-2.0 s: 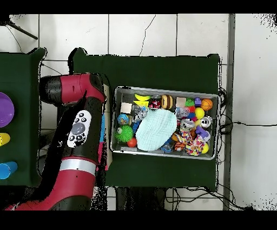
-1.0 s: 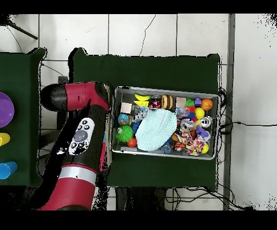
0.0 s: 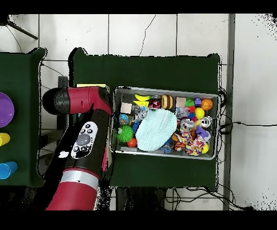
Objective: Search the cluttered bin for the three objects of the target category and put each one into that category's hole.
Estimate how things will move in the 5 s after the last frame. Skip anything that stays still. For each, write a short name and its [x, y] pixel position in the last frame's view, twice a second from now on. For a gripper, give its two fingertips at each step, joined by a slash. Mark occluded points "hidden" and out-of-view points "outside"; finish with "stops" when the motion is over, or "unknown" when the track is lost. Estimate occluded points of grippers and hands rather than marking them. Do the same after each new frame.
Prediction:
gripper: [96, 95]/[100, 101] [93, 94]/[97, 101] [90, 91]/[95, 99] [92, 89]/[97, 97] [94, 90]/[99, 98] [96, 93]/[97, 95] [94, 93]/[94, 93] [90, 93]/[90, 93] [88, 94]/[88, 94] stops

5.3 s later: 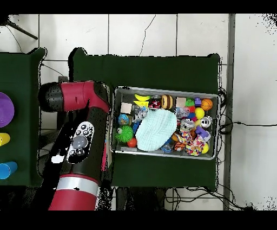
gripper: [95, 94]/[95, 94] [100, 94]/[100, 94] [100, 94]/[100, 94] [99, 94]/[99, 94] [96, 93]/[96, 93] [92, 90]/[92, 90] [93, 90]/[93, 90] [106, 88]/[106, 88] [112, 91]/[112, 91] [113, 94]/[113, 94] [116, 99]/[116, 99]

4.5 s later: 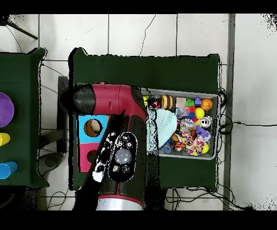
gripper: [113, 94]/[113, 94] [116, 99]/[116, 99] [131, 102]/[131, 102] [144, 101]/[144, 101] [142, 101]/[142, 101] [138, 103]/[138, 103] [142, 102]/[142, 102] [153, 108]/[153, 108] [157, 110]/[157, 110] [168, 109]/[168, 109] [180, 109]/[180, 109]

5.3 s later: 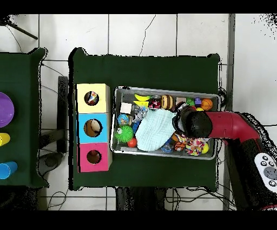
gripper: [185, 109]/[185, 109] [183, 105]/[183, 105] [180, 100]/[180, 100] [186, 103]/[186, 103] [193, 104]/[193, 104] [190, 105]/[190, 105] [187, 108]/[187, 108] [190, 109]/[190, 109] [193, 109]/[193, 109] [193, 108]/[193, 108] [195, 110]/[195, 110]

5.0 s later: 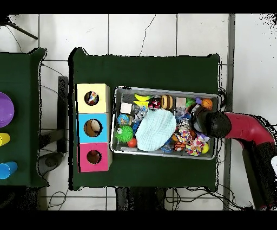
gripper: [197, 111]/[197, 111] [207, 119]/[207, 119] [205, 117]/[205, 117] [201, 117]/[201, 117] [203, 113]/[203, 113] [208, 109]/[208, 109] [206, 105]/[211, 111] [205, 105]/[211, 111] [204, 106]/[209, 111] stops

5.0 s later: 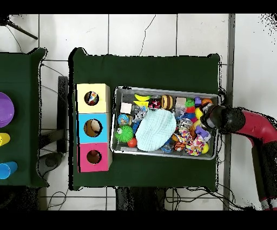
gripper: [203, 107]/[208, 113] [205, 107]/[210, 113] [210, 109]/[216, 115] [208, 107]/[213, 113] [208, 109]/[213, 115] [208, 107]/[213, 113] [205, 105]/[209, 111] [201, 104]/[206, 108] [201, 104]/[206, 108] [202, 105]/[207, 109] [204, 110]/[210, 114]

